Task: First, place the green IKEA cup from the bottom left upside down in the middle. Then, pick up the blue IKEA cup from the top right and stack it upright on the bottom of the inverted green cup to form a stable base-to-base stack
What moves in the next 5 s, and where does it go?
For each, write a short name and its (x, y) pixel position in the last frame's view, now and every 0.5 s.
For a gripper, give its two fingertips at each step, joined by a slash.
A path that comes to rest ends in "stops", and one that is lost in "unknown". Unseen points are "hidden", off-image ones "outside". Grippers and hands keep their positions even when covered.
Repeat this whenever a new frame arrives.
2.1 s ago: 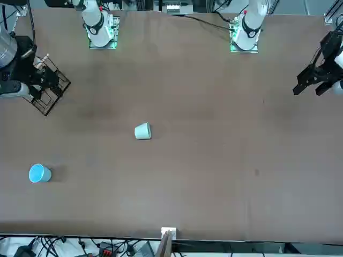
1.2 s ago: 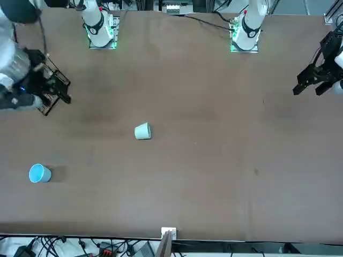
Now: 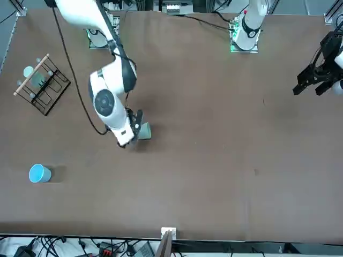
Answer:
pale green cup: (143, 131) (143, 131) (143, 131) (143, 131) (143, 131) (144, 131) (144, 131) hidden (96, 123) (84, 115) (85, 114)
left gripper: (137, 119)/(133, 139) (141, 120)/(139, 141) (143, 121)/(141, 141) (144, 122)/(142, 141) (145, 123)/(143, 140) (145, 124)/(144, 139) (142, 123)/(140, 139) (125, 120)/(122, 136) (97, 114)/(94, 131) (85, 107)/(81, 122) (87, 107)/(83, 122)

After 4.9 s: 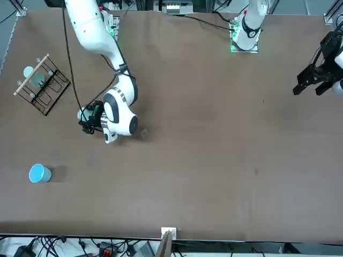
pale green cup: (85, 114) (86, 115) (83, 117) (85, 120) (87, 122) (89, 125) (90, 126) hidden (90, 126) stops
left gripper: (86, 107)/(83, 122) (88, 108)/(84, 123) (86, 110)/(80, 124) (87, 113)/(81, 127) (90, 115)/(84, 129) (93, 116)/(86, 133) (95, 116)/(86, 135) (99, 122)/(85, 138) (81, 132)/(73, 154) (64, 141)/(55, 165) (51, 153)/(34, 172)

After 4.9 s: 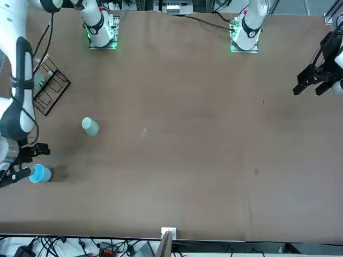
blue cup: (40, 173) (40, 173) (40, 173) (40, 174) (40, 174) (40, 174) (40, 172) (40, 171) (45, 158) (62, 132) (69, 123)
left gripper: (50, 152)/(33, 171) (53, 159)/(38, 176) (55, 162)/(42, 179) (54, 163)/(43, 178) (52, 165)/(43, 178) (49, 167)/(42, 178) (48, 165)/(41, 175) (47, 163)/(39, 173) (53, 151)/(41, 161) (71, 127)/(58, 137) (76, 118)/(64, 125)

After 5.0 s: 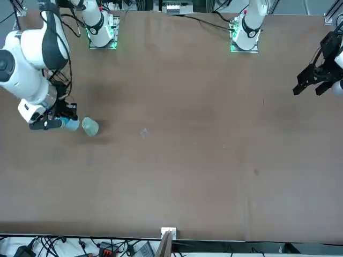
blue cup: (69, 123) (74, 121) (78, 120) (79, 120) stops
left gripper: (76, 118)/(64, 125) (81, 116)/(69, 121) (84, 115)/(73, 120) (86, 116)/(75, 120) (88, 116)/(77, 120) (88, 117)/(78, 121) (89, 117)/(79, 121) (92, 116)/(76, 122) (93, 116)/(75, 123) (90, 115)/(73, 122) (86, 115)/(68, 122)

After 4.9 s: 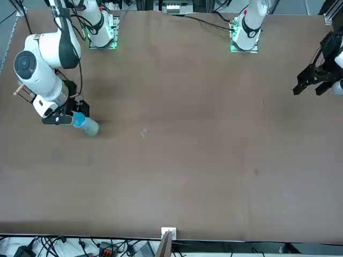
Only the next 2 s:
left gripper: (88, 115)/(70, 123) (80, 114)/(61, 118) (73, 110)/(52, 113) (68, 103)/(46, 105) (64, 99)/(42, 101)

